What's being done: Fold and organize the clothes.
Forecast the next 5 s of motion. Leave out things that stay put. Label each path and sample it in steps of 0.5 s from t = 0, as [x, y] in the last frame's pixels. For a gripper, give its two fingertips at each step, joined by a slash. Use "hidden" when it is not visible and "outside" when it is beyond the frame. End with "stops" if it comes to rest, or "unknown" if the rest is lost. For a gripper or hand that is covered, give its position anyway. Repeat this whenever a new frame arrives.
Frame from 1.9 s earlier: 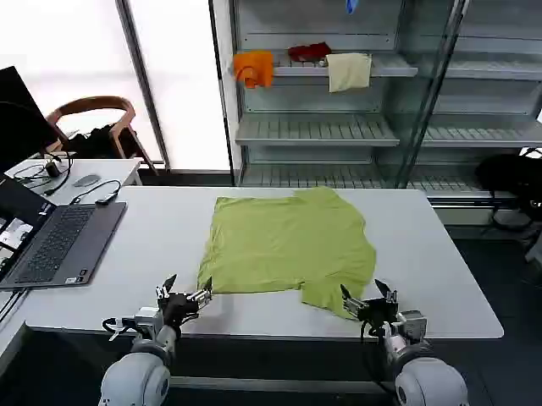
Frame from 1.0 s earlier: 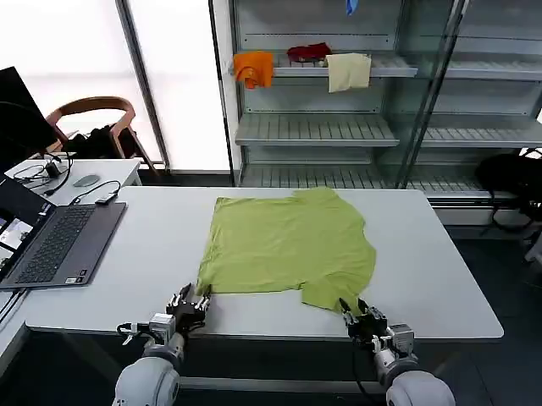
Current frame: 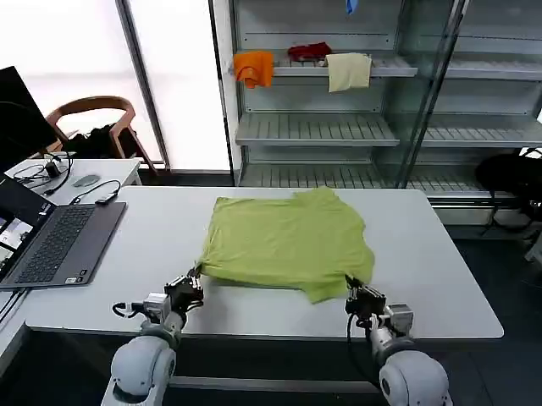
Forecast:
green T-shirt: [289, 243] [286, 231] [285, 227] [285, 227] [284, 227] [284, 227] [284, 227] [280, 229] [278, 230] [278, 232] [275, 241]
robot's left gripper: [202, 260]/[202, 260] [205, 240]/[205, 240] [191, 234]/[217, 235] [182, 230]/[209, 231] [186, 241]/[213, 243] [187, 247]/[213, 250] [203, 252]/[203, 252] [202, 254]/[202, 254] [202, 256]/[202, 256] [202, 256]/[202, 256] [193, 271]/[193, 271]
robot's right gripper: [346, 257]/[346, 257] [339, 226]/[339, 226] [319, 218]/[345, 217] [326, 215]/[352, 213] [345, 232]/[371, 231] [356, 244]/[372, 243] [362, 246]/[362, 246] [358, 251]/[358, 251] [337, 250]/[364, 248] [351, 257]/[351, 257] [351, 270]/[351, 270]

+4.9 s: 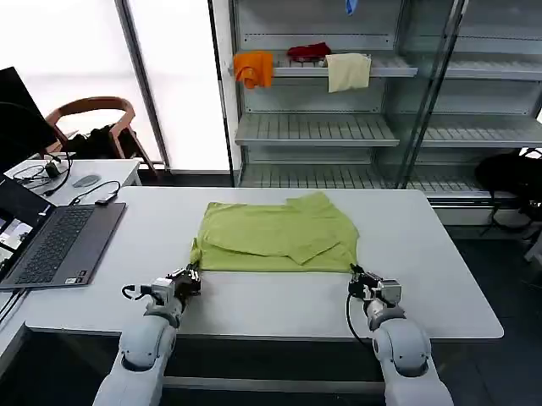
green T-shirt: [277, 236] [268, 261] [259, 279] [258, 279] [258, 279] [258, 279] [255, 278] [251, 276] [247, 275] [247, 279] [249, 283]
robot's left gripper: [196, 266]/[196, 266] [174, 296]/[175, 296] [140, 304]/[173, 304] [141, 261]/[173, 263] [172, 233]/[199, 235] [173, 233]/[198, 235] [181, 234]/[196, 236] [190, 238]/[190, 238] [180, 232]/[180, 232] [180, 237]/[180, 237] [180, 254]/[180, 254]
robot's right gripper: [351, 266]/[351, 266] [351, 293]/[351, 293] [334, 297]/[365, 293] [322, 248]/[352, 244] [307, 223]/[332, 220] [298, 217]/[323, 214] [308, 220]/[311, 219] [305, 224]/[305, 224] [296, 216]/[296, 216] [302, 227]/[302, 227] [309, 251]/[309, 251]

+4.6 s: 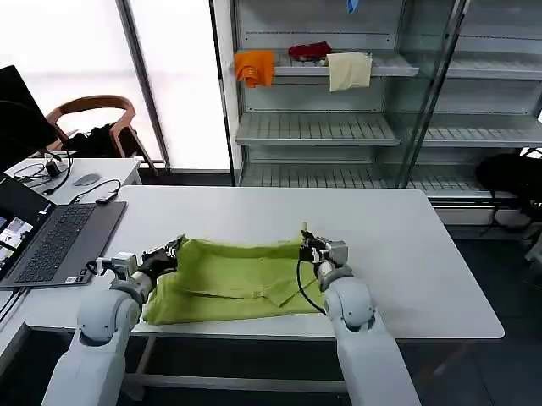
green T-shirt: [247, 280] [249, 284] [251, 288] [252, 290] [252, 290] [252, 290] [253, 290] [240, 286] [223, 282] [207, 277] [227, 281]
robot's left gripper: [181, 240]/[181, 240] [180, 256]/[180, 256] [177, 269]/[177, 269] [160, 262]/[189, 270] [156, 271]/[185, 273] [158, 282]/[175, 281] [174, 288]/[174, 288] [165, 278]/[165, 278] [114, 240]/[114, 240] [171, 232]/[171, 232] [238, 254]/[238, 254]
robot's right gripper: [304, 232]/[304, 232] [310, 254]/[310, 254] [312, 264]/[312, 264] [308, 262]/[336, 255] [319, 228]/[349, 225] [325, 216]/[356, 213] [331, 212]/[363, 209] [334, 212]/[365, 210] [344, 219]/[375, 218] [344, 225]/[374, 224] [343, 228]/[373, 227]

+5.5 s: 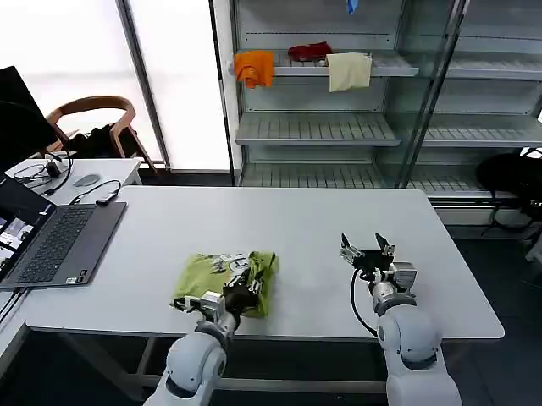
green T-shirt: [225, 283] [225, 283] [225, 283] [225, 283] [225, 283] [227, 283] [187, 274] [136, 262] [150, 261] [179, 262] [209, 265]
robot's left gripper: [247, 267]/[275, 272] [264, 275]/[292, 281] [200, 254]/[228, 256] [166, 265]/[194, 264] [184, 276]/[185, 276] [192, 277]/[192, 277] [186, 274]/[186, 274] [104, 239]/[104, 239] [109, 218]/[109, 218] [199, 244]/[199, 244] [242, 244]/[269, 257]
robot's right gripper: [344, 229]/[373, 228] [341, 230]/[371, 228] [342, 229]/[371, 228] [341, 230]/[371, 228] [341, 230]/[371, 228] [342, 231]/[371, 228] [346, 229]/[376, 227] [345, 231]/[375, 229] [349, 239]/[378, 238] [351, 243]/[381, 242] [327, 239]/[356, 237]

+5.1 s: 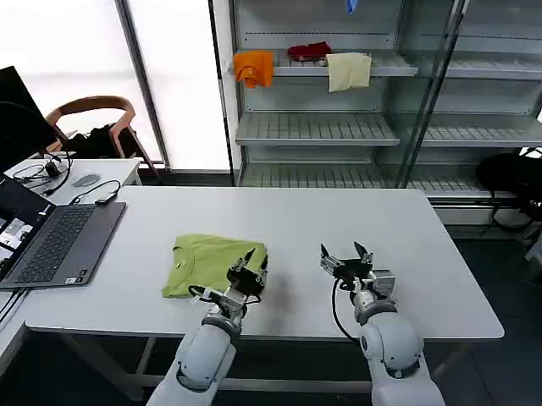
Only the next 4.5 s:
green T-shirt: [215, 266] [217, 266] [217, 266] [217, 266] [232, 263] [261, 258] [277, 257] [290, 256] stops
robot's left gripper: [250, 247]/[277, 260] [232, 240]/[262, 251] [191, 236]/[222, 241] [183, 236]/[214, 239] [178, 236]/[208, 238] [183, 242]/[213, 245] [182, 242]/[211, 244] [168, 238]/[199, 239] [153, 240]/[184, 239] [156, 240]/[187, 240]
robot's right gripper: [320, 239]/[348, 237] [273, 250]/[299, 248] [258, 264]/[258, 264] [250, 265]/[250, 265] [263, 253]/[263, 253] [304, 237]/[304, 237] [312, 238]/[337, 239] [348, 236]/[376, 231] [386, 233]/[418, 228] [390, 234]/[424, 227]

